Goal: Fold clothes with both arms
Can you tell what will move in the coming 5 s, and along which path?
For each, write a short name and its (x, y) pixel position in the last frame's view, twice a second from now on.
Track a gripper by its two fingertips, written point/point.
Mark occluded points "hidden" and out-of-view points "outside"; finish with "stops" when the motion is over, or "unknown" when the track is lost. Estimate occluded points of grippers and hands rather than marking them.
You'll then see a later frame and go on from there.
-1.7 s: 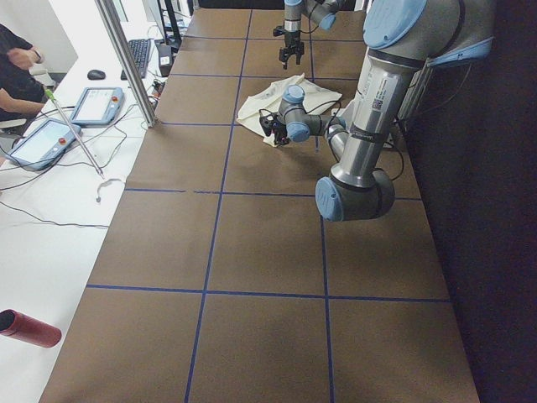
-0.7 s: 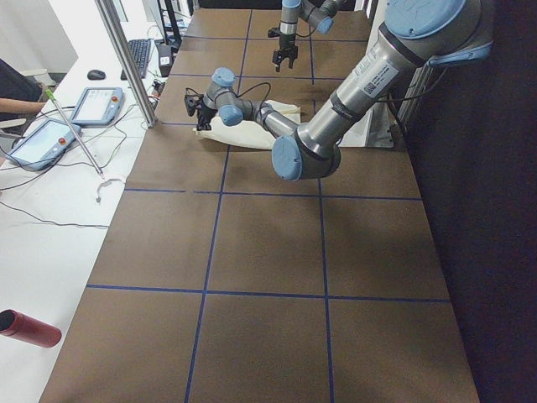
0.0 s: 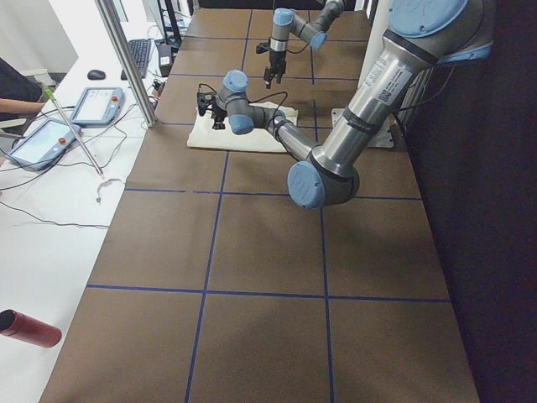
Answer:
robot's right gripper: (269, 89)/(278, 84) (275, 104)/(278, 94) (285, 113)/(282, 100) (290, 117)/(286, 103) (290, 116)/(286, 102) (287, 101)/(282, 87) (289, 109)/(289, 96) (285, 112)/(295, 105) (288, 113)/(297, 109) (291, 113)/(296, 111) (290, 110)/(292, 109)

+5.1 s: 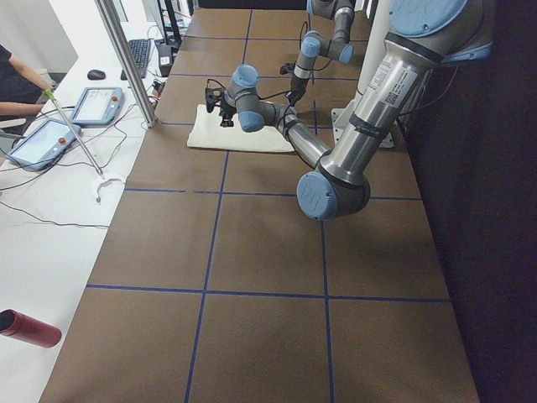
cream shirt: (242, 129) (242, 129) (242, 128) (242, 128) (243, 128) (244, 127) (246, 126) (248, 125) stops
robot's left gripper: (222, 126)/(221, 116) (223, 124)/(221, 115) (224, 122)/(223, 112) (225, 122)/(224, 113) (225, 122)/(224, 113) (225, 123)/(224, 113) (229, 124)/(227, 115) (264, 135)/(261, 125) (295, 145)/(290, 137) (304, 148)/(300, 140) (304, 148)/(302, 144)

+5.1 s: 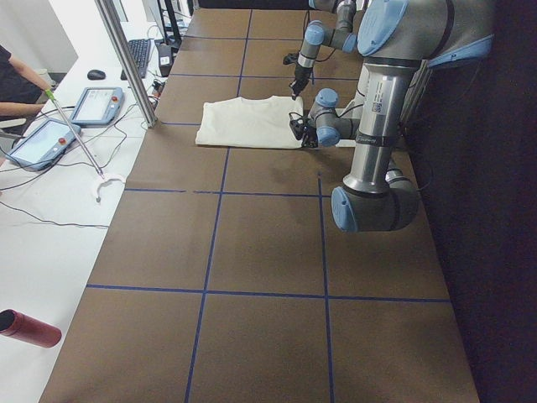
cream shirt: (251, 123) (258, 123) (263, 123) (262, 123) (262, 123) (259, 124) (257, 126) (255, 126) (253, 125) stops
robot's left gripper: (303, 146)/(303, 145) (303, 134)/(303, 133) (321, 117)/(321, 117) (305, 107)/(305, 106) (266, 105)/(266, 105) (250, 114)/(250, 114) (246, 121)/(245, 121) (237, 127)/(236, 124) (239, 133)/(238, 122) (254, 133)/(254, 133) (263, 134)/(263, 134)
robot's right gripper: (294, 100)/(294, 100) (296, 100)/(296, 100) (314, 93)/(314, 93) (302, 84)/(303, 84) (274, 85)/(274, 84) (260, 89)/(261, 89) (255, 95)/(255, 95) (249, 99)/(249, 99) stops

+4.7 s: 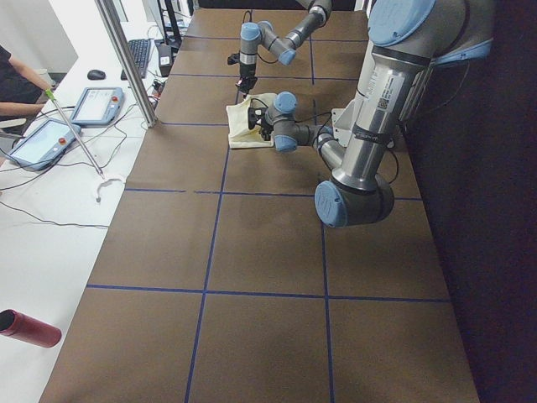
robot's left gripper: (260, 133)/(260, 133) (263, 135)/(263, 135) (264, 136)/(264, 136) (280, 131)/(280, 130) (290, 130)/(290, 129) (280, 121)/(280, 121) (274, 121)/(274, 121) (277, 132)/(277, 132) (277, 135)/(277, 135) (276, 137)/(276, 137) (271, 139)/(271, 139)
robot's right gripper: (245, 99)/(246, 99) (245, 99)/(246, 99) (245, 99)/(246, 99) (245, 99)/(246, 99) (245, 99)/(245, 98) (244, 98)/(245, 98) (244, 98)/(244, 98) (244, 98)/(244, 98) (243, 97)/(244, 97) (243, 97)/(244, 97) (234, 91)/(241, 87)

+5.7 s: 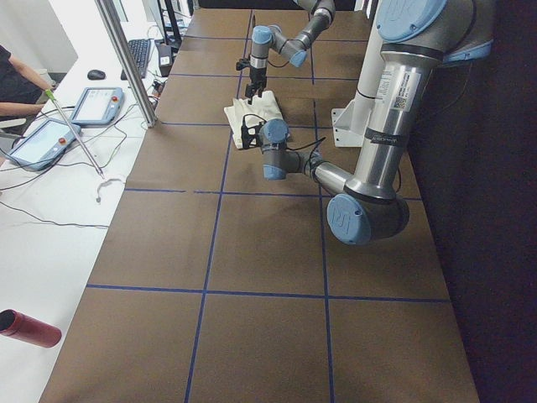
robot's left gripper: (261, 140)/(261, 140) (260, 141)/(259, 141) (260, 145)/(260, 145) (259, 148)/(259, 148) (239, 173)/(239, 173) (212, 216)/(212, 215) (202, 257)/(202, 256) (215, 272)/(221, 246) (222, 280)/(228, 251) (229, 276)/(235, 247) (233, 275)/(237, 245)
robot's right gripper: (250, 105)/(259, 98) (254, 108)/(258, 105) (239, 112)/(239, 112) (219, 101)/(219, 101) (215, 66)/(215, 66) (239, 27)/(239, 27) (261, 17)/(261, 16) (265, 16)/(266, 11) (264, 12)/(265, 6) stops

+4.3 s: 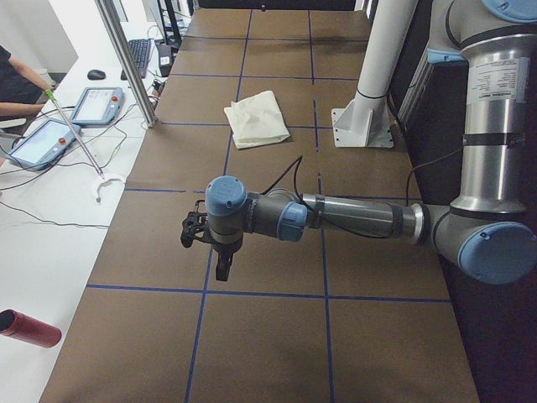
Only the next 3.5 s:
robot's left gripper: (225, 276)/(232, 247) (233, 276)/(237, 247) (230, 274)/(235, 244) (224, 268)/(230, 239) (225, 268)/(230, 239) (226, 268)/(232, 240) (225, 264)/(231, 235) (227, 253)/(233, 224)

